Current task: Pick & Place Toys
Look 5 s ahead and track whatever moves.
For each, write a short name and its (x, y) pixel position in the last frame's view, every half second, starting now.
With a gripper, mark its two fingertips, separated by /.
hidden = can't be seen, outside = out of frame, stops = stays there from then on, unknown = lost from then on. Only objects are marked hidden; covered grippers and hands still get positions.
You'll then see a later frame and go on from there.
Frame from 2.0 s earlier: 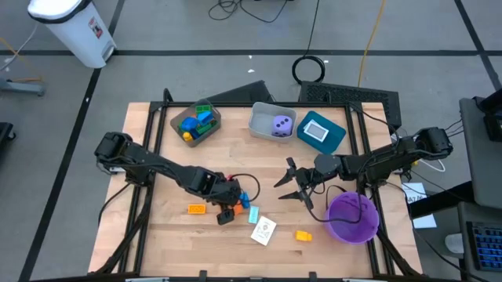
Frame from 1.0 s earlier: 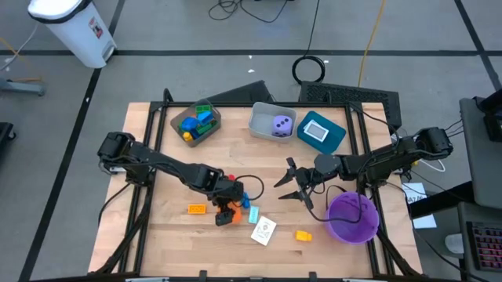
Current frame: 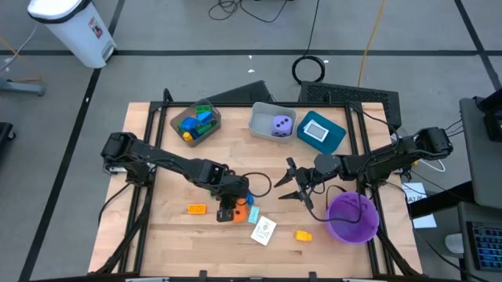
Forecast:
orange foam die: (237, 210) (240, 203) (242, 198) (242, 197) stops
blue toy block: (249, 197) (251, 192) (254, 189) (255, 188) (255, 188) (255, 188) (255, 188) (255, 188) (255, 188) (257, 187) (258, 185)
robot's left gripper: (235, 201)/(235, 206) (237, 197)/(237, 199) (239, 188)/(239, 188) (244, 186)/(244, 186) (233, 164)/(233, 166) (236, 159)/(236, 161) (242, 167)/(242, 169) (236, 174)/(236, 176) (224, 178)/(225, 180) (227, 187)/(228, 189) (236, 192)/(236, 193)
robot's right gripper: (278, 198)/(274, 187) (278, 198)/(274, 187) (278, 198)/(274, 187) (278, 198)/(274, 187) (272, 186)/(271, 175) (256, 192)/(255, 181) (255, 191)/(253, 180) (254, 197)/(251, 179) (252, 204)/(248, 184) stops

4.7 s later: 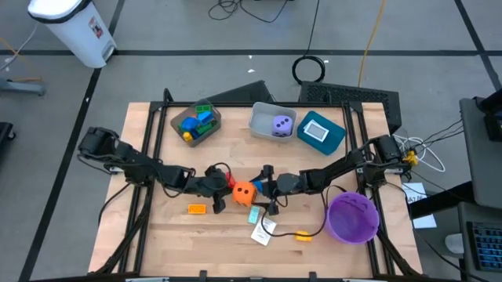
orange foam die: (244, 193) (244, 195) (245, 196) (245, 196) (244, 197) (246, 186) (248, 174) (249, 164) (256, 142) (264, 121) (265, 110)
robot's left gripper: (233, 190)/(234, 192) (237, 192)/(237, 194) (238, 191)/(238, 193) (236, 193)/(237, 195) (237, 194)/(237, 196) (242, 190)/(242, 192) (257, 174)/(257, 176) (257, 167)/(257, 169) (258, 133)/(258, 135) (273, 113)/(274, 114) (266, 102)/(267, 104)
robot's right gripper: (251, 203)/(249, 182) (250, 205)/(249, 186) (248, 204)/(247, 185) (247, 200)/(247, 180) (247, 200)/(246, 184) (251, 196)/(250, 180) (249, 177)/(249, 163) (250, 173)/(250, 160) (257, 145)/(259, 132) (266, 127)/(270, 116) (268, 116)/(272, 106)

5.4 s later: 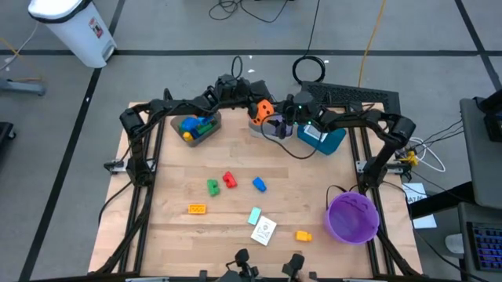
blue toy block: (259, 184) (259, 184) (259, 184) (259, 184) (259, 184) (259, 184) (259, 184) (259, 184) (260, 183) (262, 178) (266, 164)
robot's left gripper: (265, 104)/(265, 105) (260, 107)/(261, 109) (257, 107)/(258, 108) (257, 101)/(258, 103) (256, 97)/(257, 98) (249, 96)/(250, 98) (253, 131)/(253, 133) (252, 142)/(253, 144) (254, 152)/(254, 154) stops
robot's right gripper: (265, 117)/(269, 107) (268, 117)/(272, 108) (272, 110)/(276, 101) (273, 112)/(277, 103) (273, 113)/(277, 103) (267, 117)/(271, 108) (255, 156)/(257, 145) (253, 176)/(257, 164) (252, 184)/(256, 174) (256, 179)/(259, 171) (257, 168)/(258, 161)

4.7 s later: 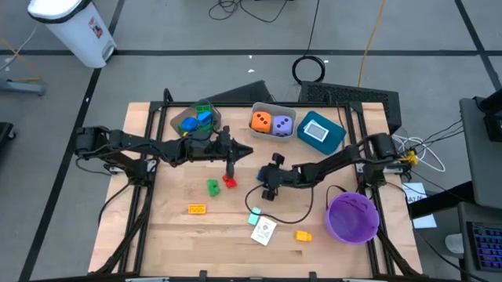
blue toy block: (264, 175) (268, 156) (267, 147) (260, 149) stops
robot's left gripper: (253, 149)/(254, 151) (253, 149)/(254, 151) (255, 149)/(255, 152) (260, 142)/(260, 156) (269, 145)/(268, 161) (270, 147)/(270, 154) (270, 148)/(270, 154) (270, 147)/(270, 154) (269, 145)/(269, 151) (269, 151)/(269, 157) (270, 148)/(268, 162)
robot's right gripper: (257, 176)/(259, 171) (260, 157)/(262, 150) (261, 148)/(262, 140) (253, 150)/(253, 143) (252, 152)/(251, 144) (251, 151)/(251, 143) (252, 154)/(251, 144) (256, 153)/(255, 140) (261, 152)/(260, 138) stops

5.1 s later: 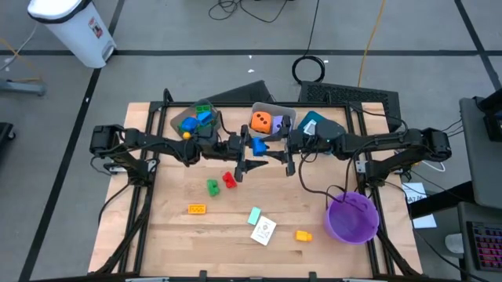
blue toy block: (259, 146) (260, 165) (261, 155) (263, 145) (263, 145) (263, 146) (261, 148) (258, 153) (259, 155) stops
robot's left gripper: (270, 147)/(268, 162) (270, 146)/(268, 161) (266, 150)/(265, 164) (259, 143)/(260, 155) (257, 138)/(259, 151) (256, 140)/(258, 152) (255, 141)/(257, 153) (254, 145)/(254, 158) (256, 148)/(255, 161) (256, 150)/(255, 161) (256, 154)/(255, 161)
robot's right gripper: (261, 151)/(260, 141) (260, 147)/(260, 144) (265, 156)/(265, 150) (270, 153)/(273, 141) (261, 153)/(267, 143) (261, 150)/(267, 142) (258, 151)/(260, 147) (258, 156)/(259, 150) (258, 159)/(259, 153) stops

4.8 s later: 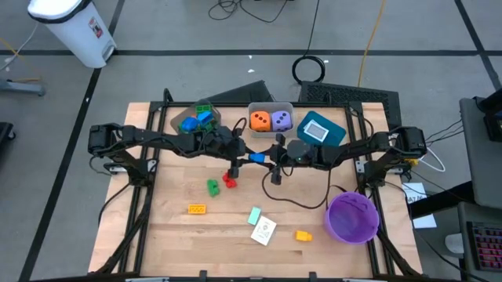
blue toy block: (256, 157) (258, 157) (257, 154) (240, 136) (204, 117) (194, 110) stops
robot's left gripper: (256, 153)/(255, 160) (256, 154)/(256, 161) (255, 150)/(255, 156) (237, 133)/(239, 140) (200, 118)/(204, 123) (190, 109)/(194, 114) (190, 112)/(196, 117) (208, 123)/(212, 129) (236, 154)/(236, 162) (235, 173)/(234, 181) (233, 175)/(228, 182)
robot's right gripper: (256, 162)/(257, 155) (256, 165)/(257, 155) (260, 163)/(261, 151) (264, 158)/(266, 147) (265, 158)/(267, 147) (266, 159)/(268, 148) (266, 159)/(268, 148) (267, 161)/(269, 150) (268, 171)/(268, 160) stops

